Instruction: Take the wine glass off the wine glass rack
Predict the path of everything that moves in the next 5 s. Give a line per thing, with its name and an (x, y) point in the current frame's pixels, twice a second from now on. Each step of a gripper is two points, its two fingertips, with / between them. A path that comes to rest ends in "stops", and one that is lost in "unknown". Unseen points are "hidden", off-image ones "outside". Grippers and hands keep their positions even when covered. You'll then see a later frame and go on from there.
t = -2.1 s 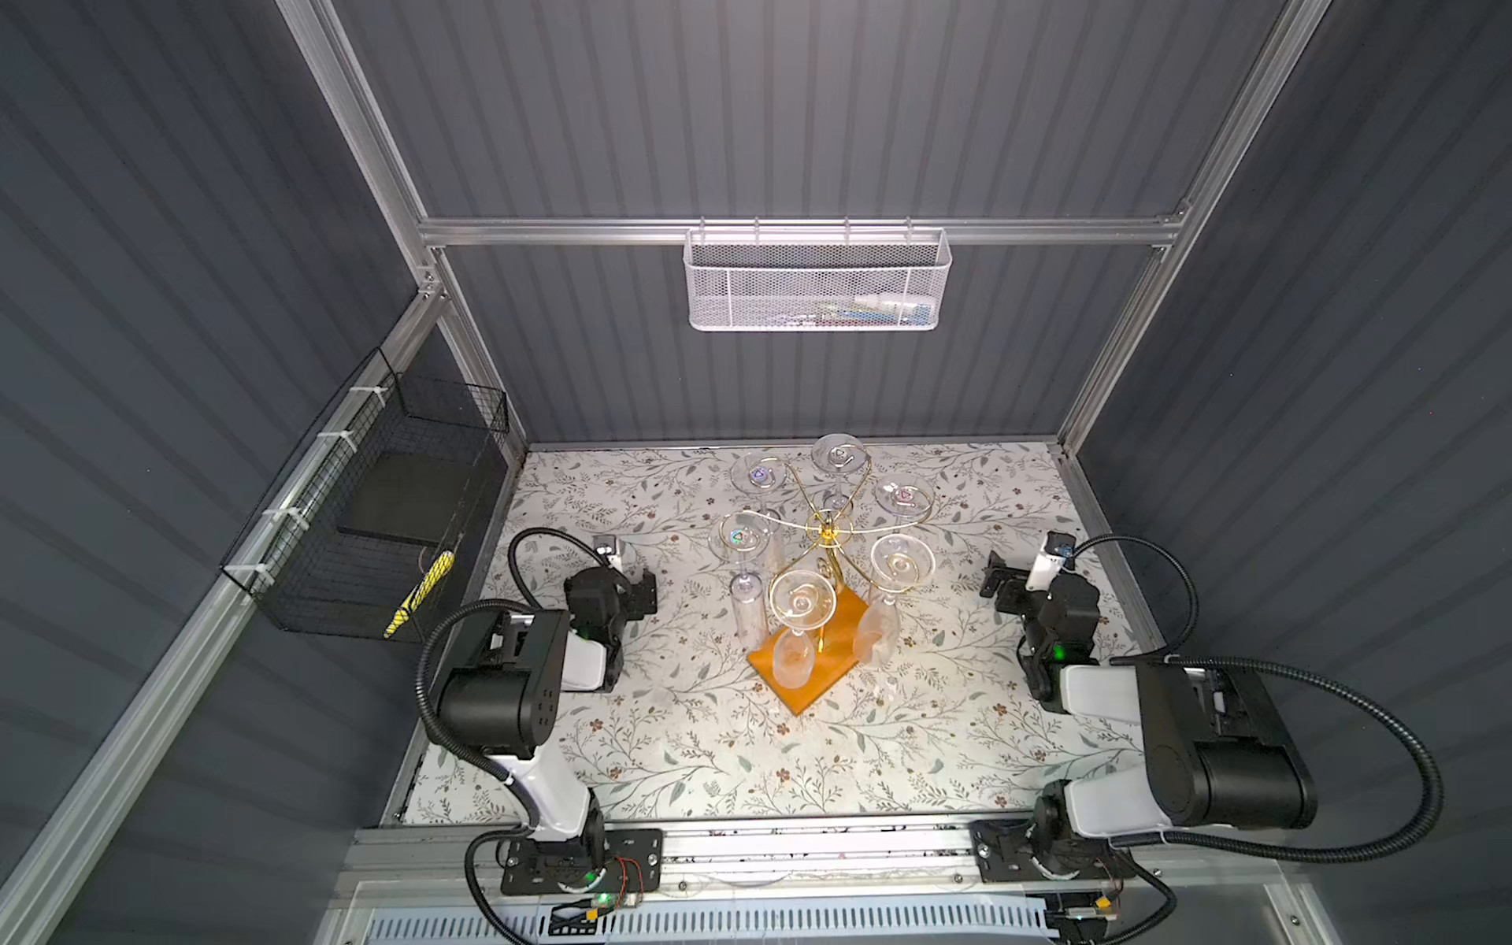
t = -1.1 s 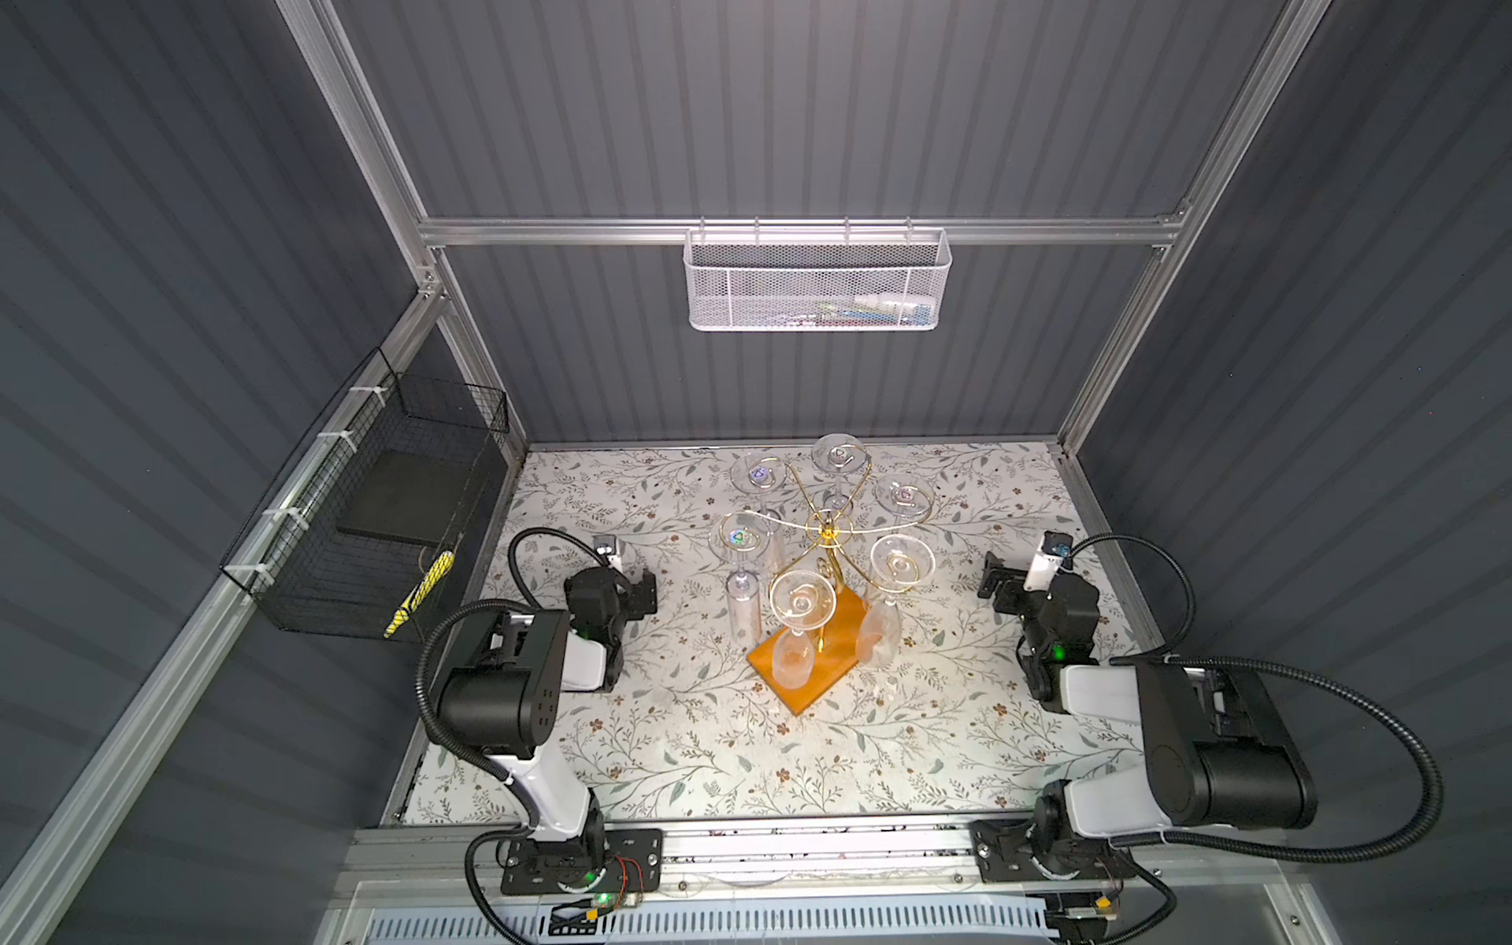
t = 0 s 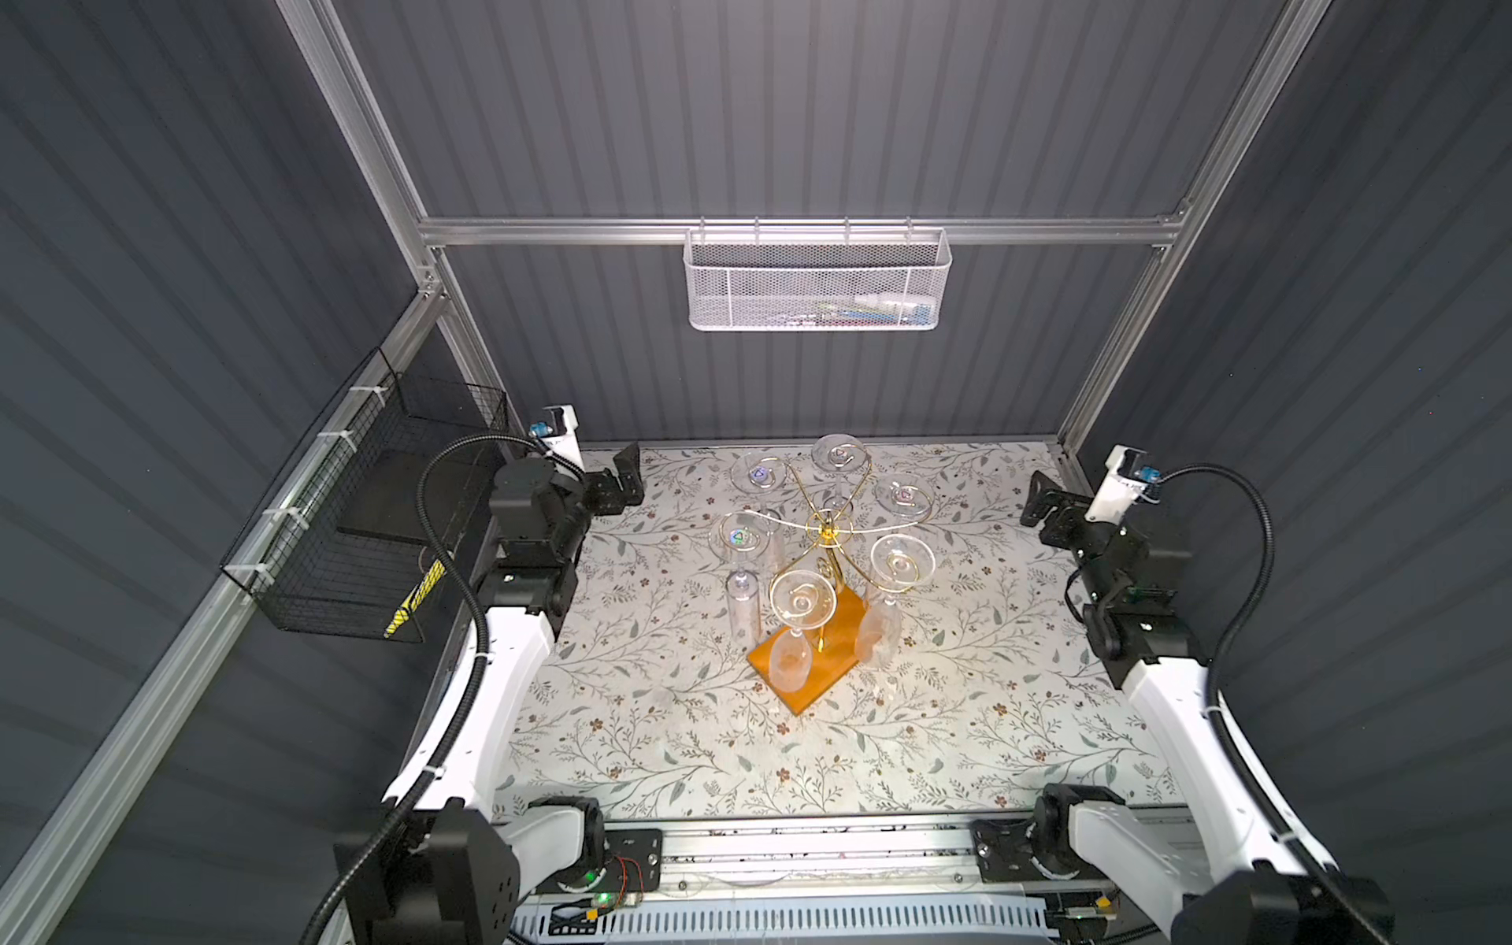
robot's left gripper: (572, 452)/(636, 448) (682, 463)/(708, 448) (736, 477)/(749, 455) (736, 477)/(744, 461) (739, 473)/(744, 462) (742, 472)/(744, 467) (742, 466)/(744, 464) (739, 457)/(739, 454) (744, 443)/(744, 441) (762, 444)/(762, 441) (769, 451)/(769, 448)
robot's right gripper: (1035, 471)/(1099, 483) (1001, 531)/(1052, 551) (982, 545)/(1030, 566) (979, 543)/(1025, 565) (978, 544)/(1023, 566) (979, 548)/(1025, 570) stops

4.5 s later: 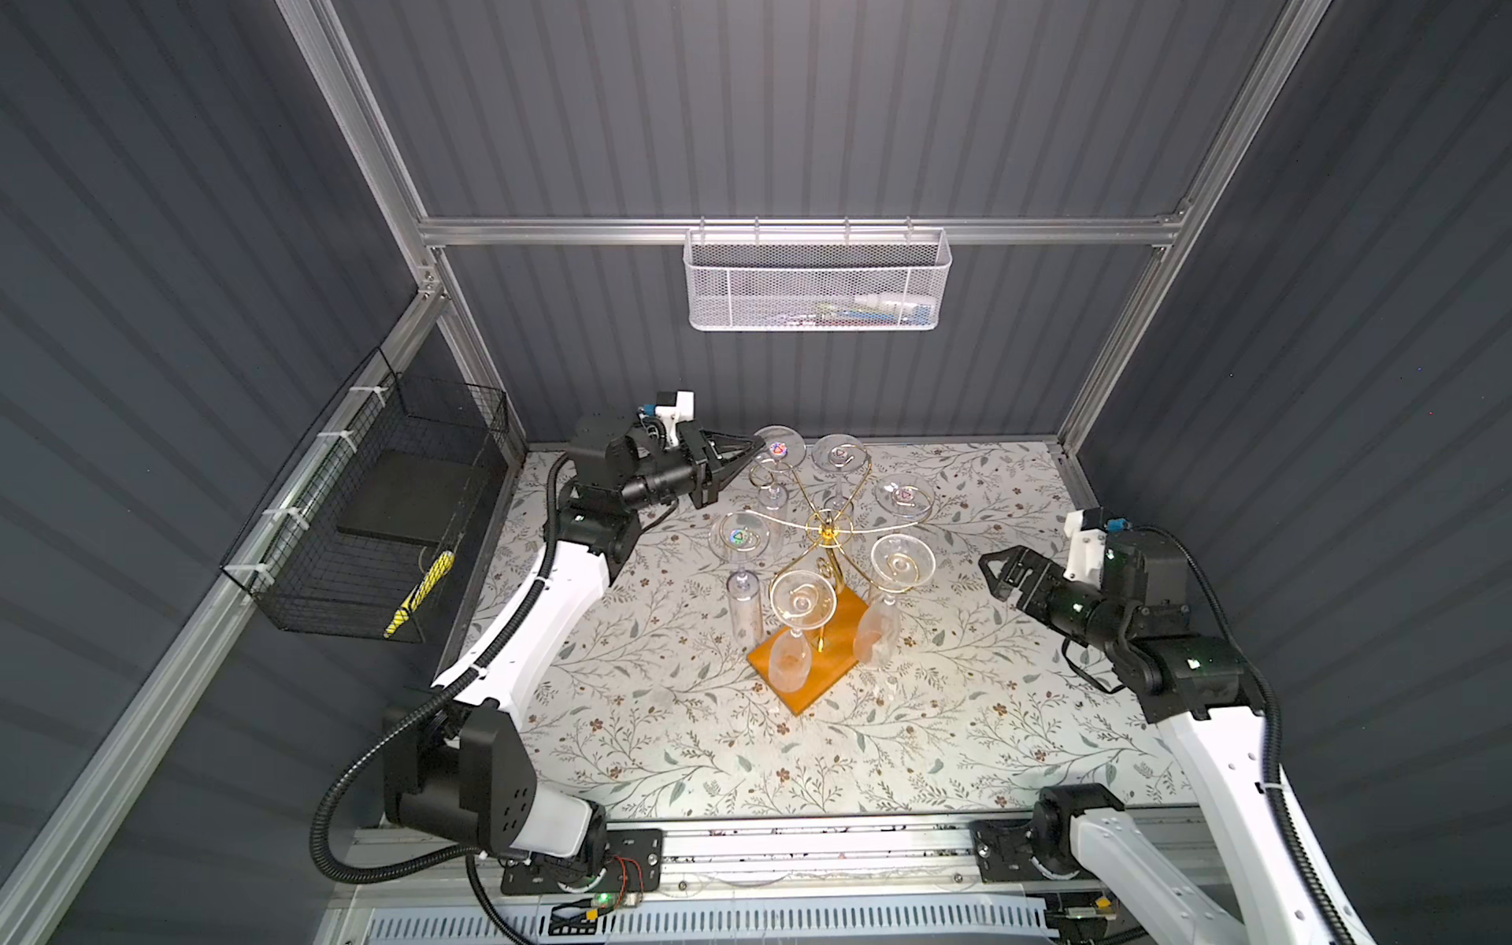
clear wine glass: (772, 503) (775, 510) (778, 517) (774, 523) (736, 521) (656, 491) (631, 427) (703, 399) (775, 372) (821, 353) (877, 360)
robot's left gripper: (762, 444)/(762, 441) (769, 451)/(769, 448) (766, 461)/(767, 459) (756, 467)/(756, 465) (721, 478)/(722, 476) (668, 455)/(670, 453) (661, 418)/(664, 417) (702, 388)/(705, 388) (817, 414)/(820, 417) (864, 440)/(867, 445) (904, 478)/(905, 483)
robot's right gripper: (982, 554)/(1029, 578) (982, 556)/(1029, 580) (980, 557)/(1027, 581) (979, 557)/(1026, 581) (980, 559)/(1027, 582) (979, 560)/(1027, 583) (979, 560)/(1027, 582) (985, 536)/(1033, 557) (995, 473)/(1038, 485) (1001, 426)/(1032, 429) (924, 425)/(947, 425)

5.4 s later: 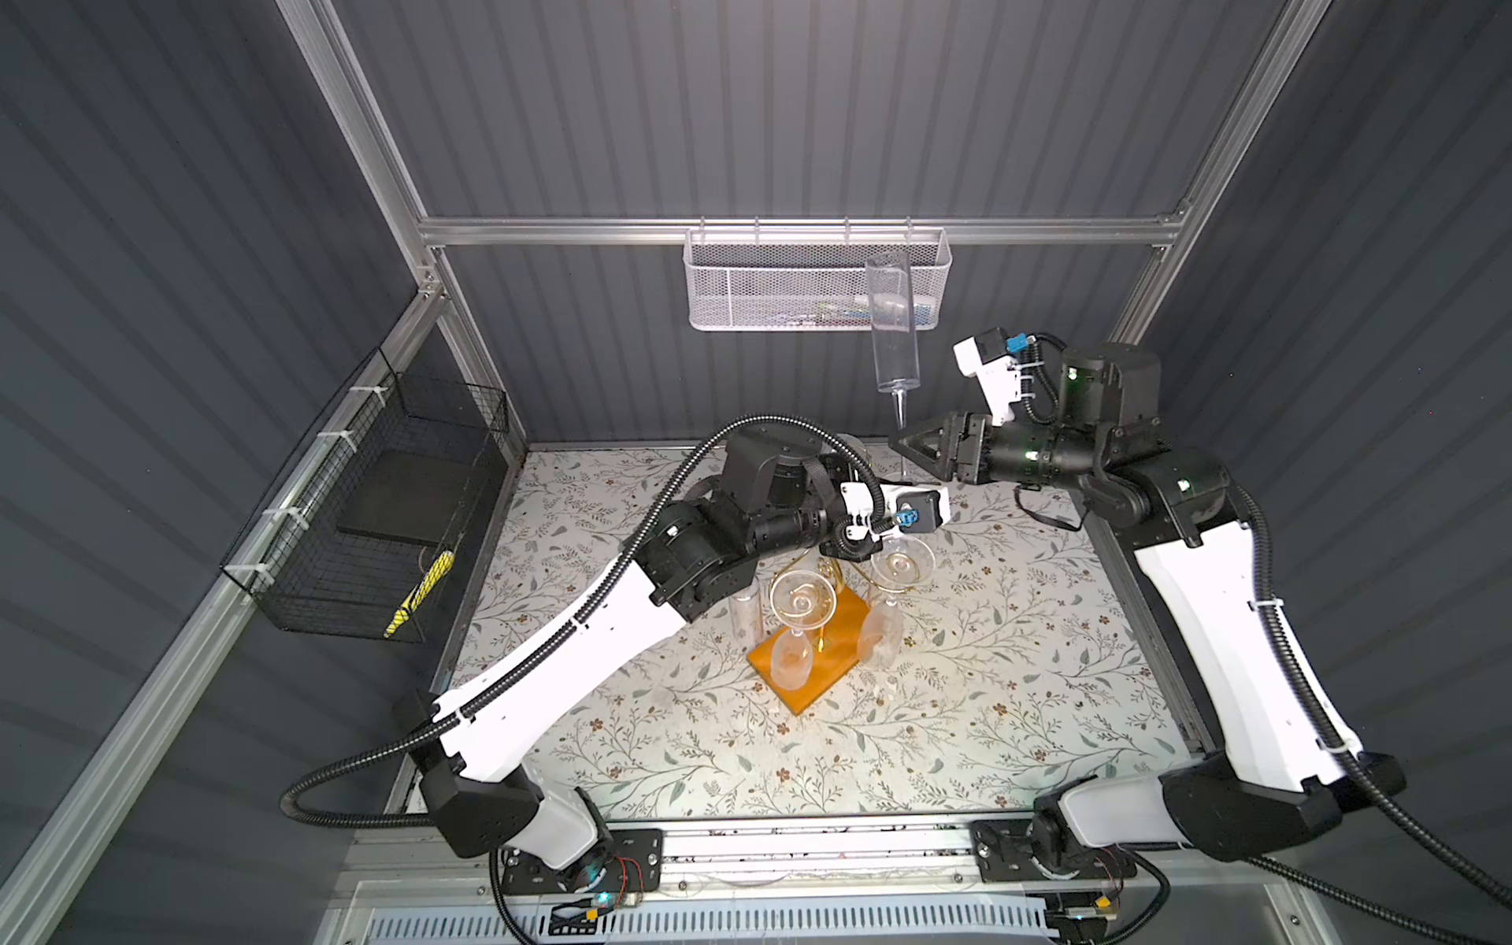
clear wine glass: (895, 371) (899, 373) (926, 369) (968, 383) (972, 403) (948, 408) (917, 407) (896, 406) (892, 405) (837, 398) (748, 396)
robot's left gripper: (908, 486)/(909, 491) (909, 492)/(909, 497) (901, 466)/(910, 523) (862, 417)/(913, 503) (845, 374)/(900, 425) (894, 384)/(931, 415) (918, 374)/(946, 399) (923, 374)/(941, 389) (923, 370)/(939, 385) (863, 351)/(887, 376) (727, 357)/(767, 382)
robot's right gripper: (888, 441)/(905, 439) (886, 444)/(889, 444) (891, 441)/(892, 441) (964, 458)/(967, 457) (951, 474)/(953, 473) (932, 478)/(935, 477) (911, 487)/(913, 485) (900, 493)/(902, 491) (892, 498)/(918, 473) (980, 471)/(1052, 440) (1006, 492)/(1080, 478)

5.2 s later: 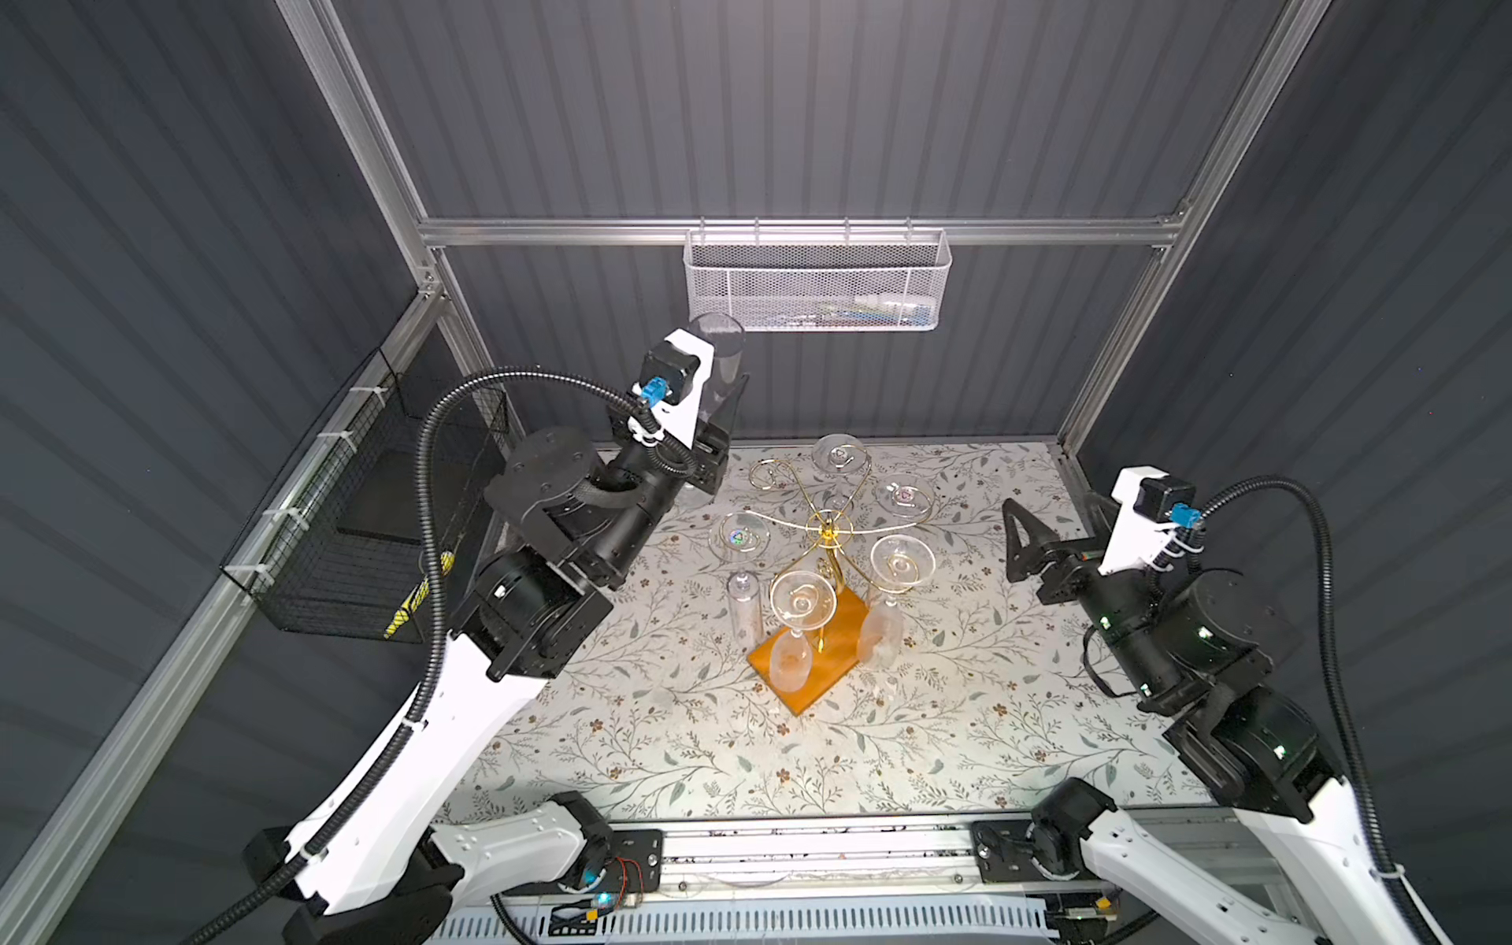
clear wine glass: (714, 397) (645, 402) (659, 437) (674, 459) (682, 475) (684, 487) stops
robot's left gripper: (697, 355)/(739, 377) (638, 356)/(674, 368) (642, 392)/(673, 397) (651, 415)/(680, 418) (664, 447)/(690, 448) (666, 453)/(692, 454) (669, 457)/(694, 458) (671, 461)/(696, 462) (669, 461)/(702, 463) (652, 460)/(707, 463) (641, 443)/(700, 446)
robot's right gripper: (1008, 499)/(1081, 489) (1015, 503)/(1086, 496) (1011, 513)/(1083, 508) (1017, 522)/(1088, 519) (1023, 536)/(1095, 534) (1026, 544)/(1098, 544) (1020, 549)/(1091, 551) (1021, 556)/(1092, 558) stops

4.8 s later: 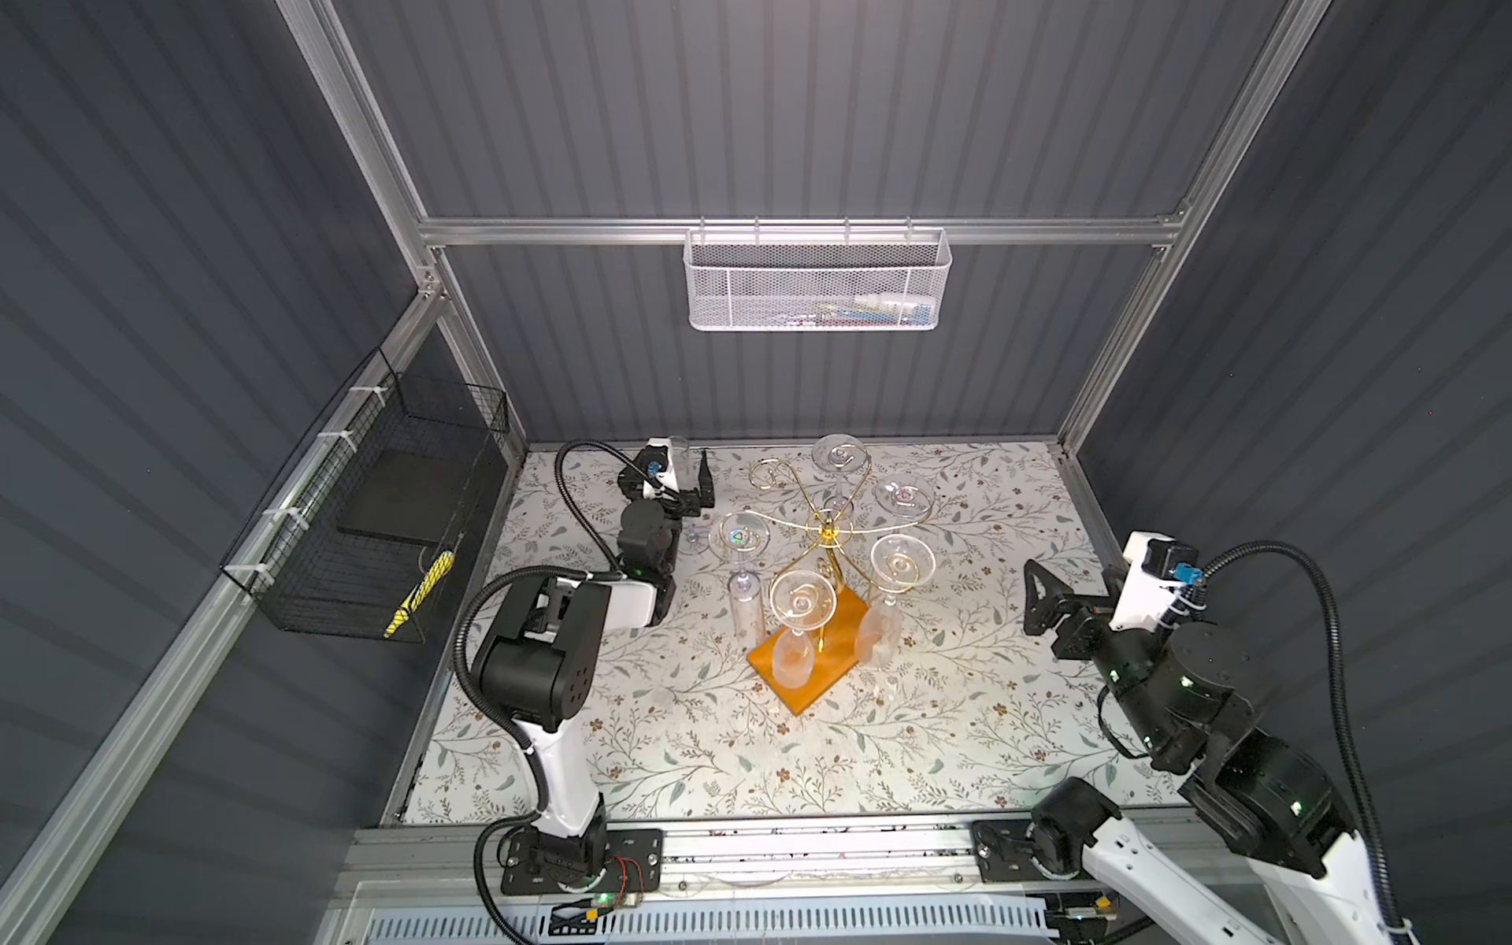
robot's left gripper: (645, 450)/(703, 453) (635, 437)/(696, 440) (613, 416)/(680, 419) (580, 419)/(653, 420) (558, 451)/(635, 449) (567, 480)/(642, 477) (570, 497)/(643, 492) (577, 497)/(647, 489) (578, 503)/(648, 494) stops
robot's right gripper: (1029, 558)/(1099, 562) (1032, 557)/(1103, 560) (1019, 543)/(1092, 542) (994, 510)/(1066, 509) (964, 447)/(1006, 451) (906, 419)/(923, 421) (866, 423)/(873, 426) (841, 423)/(845, 427) (835, 430)/(838, 433) stops

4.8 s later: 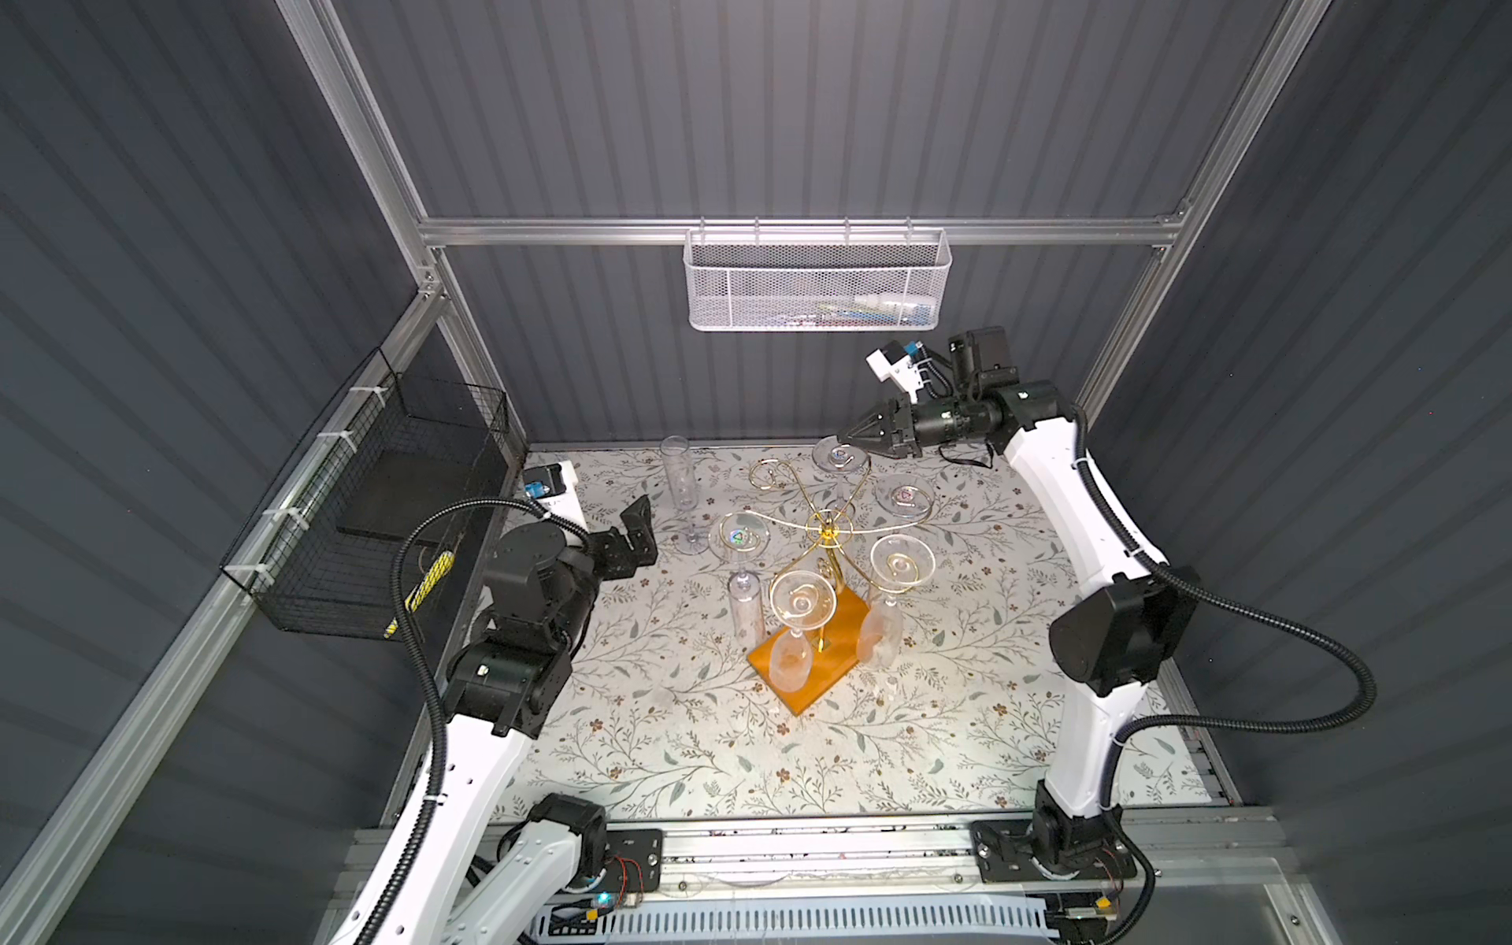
clear wine glass: (836, 506) (843, 496) (846, 491) (850, 484) (855, 482) (862, 487) (858, 491) (848, 450) (839, 409) (834, 373) (848, 359)
robot's left gripper: (576, 510)/(646, 500) (576, 514)/(645, 504) (575, 517)/(644, 507) (574, 519)/(644, 508) (574, 521)/(644, 510) (574, 520)/(643, 509) (574, 519)/(643, 508) (568, 517)/(639, 506) (568, 505)/(630, 481) (622, 470)/(648, 423) (750, 416)/(748, 367)
robot's right gripper: (837, 438)/(839, 440) (840, 434)/(840, 434) (839, 432)/(839, 433) (843, 423)/(844, 424) (853, 421)/(853, 422) (862, 425)/(863, 426) (859, 429)/(859, 430) (831, 433)/(831, 434) (810, 379)/(810, 379) (841, 339)/(841, 339) (888, 383)/(888, 381)

